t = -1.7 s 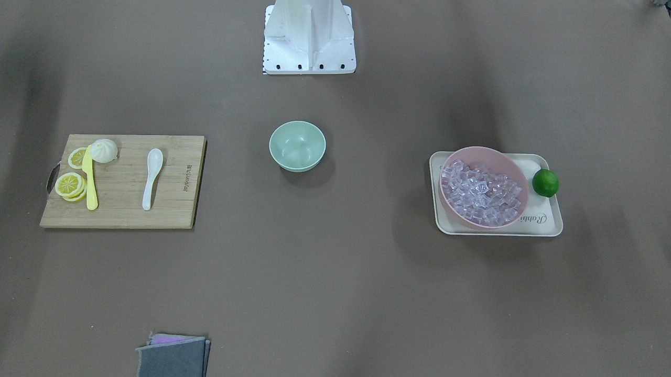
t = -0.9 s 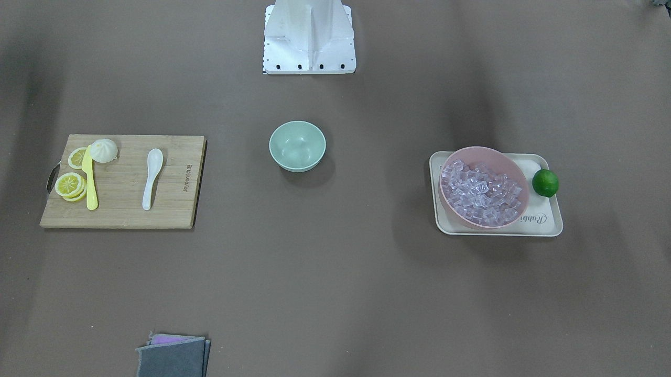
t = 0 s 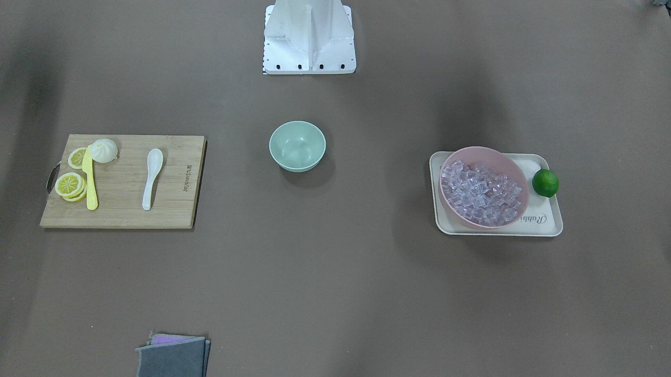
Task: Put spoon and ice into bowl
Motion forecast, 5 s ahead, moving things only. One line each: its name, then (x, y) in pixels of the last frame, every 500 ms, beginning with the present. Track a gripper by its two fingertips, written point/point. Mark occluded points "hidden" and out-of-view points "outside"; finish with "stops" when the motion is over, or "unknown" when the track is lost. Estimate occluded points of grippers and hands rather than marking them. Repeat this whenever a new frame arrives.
clear ice cube: (478, 199) (478, 199) (478, 199) (478, 199) (478, 199) (478, 199) (478, 199) (478, 199) (478, 199) (478, 199) (464, 189)
robot's left gripper: outside outside outside (615, 168)/(575, 149) (522, 185)/(485, 170) (500, 190)/(463, 182) (497, 199)/(462, 193) (494, 202)/(463, 196) (494, 203)/(465, 198) (489, 204)/(468, 200) (485, 200)/(472, 197)
robot's right gripper: outside outside outside outside outside (1, 139)/outside outside (1, 146)/outside stops

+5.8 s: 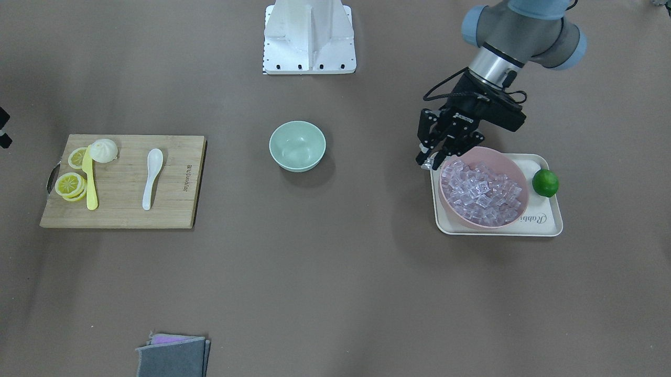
white spoon: (152, 176) (152, 176) (152, 176) (152, 176) (152, 176) (152, 176) (152, 176) (152, 176) (152, 176) (151, 176) (169, 170)
clear ice cube: (428, 163) (362, 147) (313, 138) (306, 148) (299, 158) stops
robot's left gripper: (437, 168)/(425, 164) (349, 143)/(337, 138) (316, 145)/(305, 141) (315, 148)/(300, 142) (324, 138)/(290, 124) (397, 152)/(360, 137) (597, 172)/(552, 159) outside outside stops
robot's right gripper: (7, 145)/outside (10, 145)/outside (12, 145)/outside (15, 145)/outside (33, 149)/outside (88, 160)/(44, 164) (141, 166)/(99, 167) (162, 175)/(128, 174) (161, 184)/(134, 184) (155, 189)/(134, 189) (154, 188)/(147, 188)

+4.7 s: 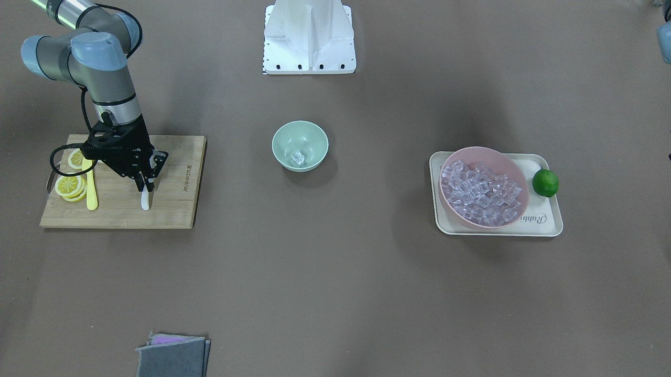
white spoon: (151, 176) (180, 167) (208, 158) (237, 155) (266, 153) (290, 152) (292, 153) (296, 154) stops
robot's right gripper: (151, 190)/(139, 190) (159, 186)/(153, 186) (199, 173)/(193, 172) (250, 146)/(245, 144) (283, 150)/(277, 147) (286, 159)/(281, 156) (291, 164)/(272, 154) (270, 169)/(231, 156) (192, 178)/(143, 172) (63, 169)/(4, 178) outside

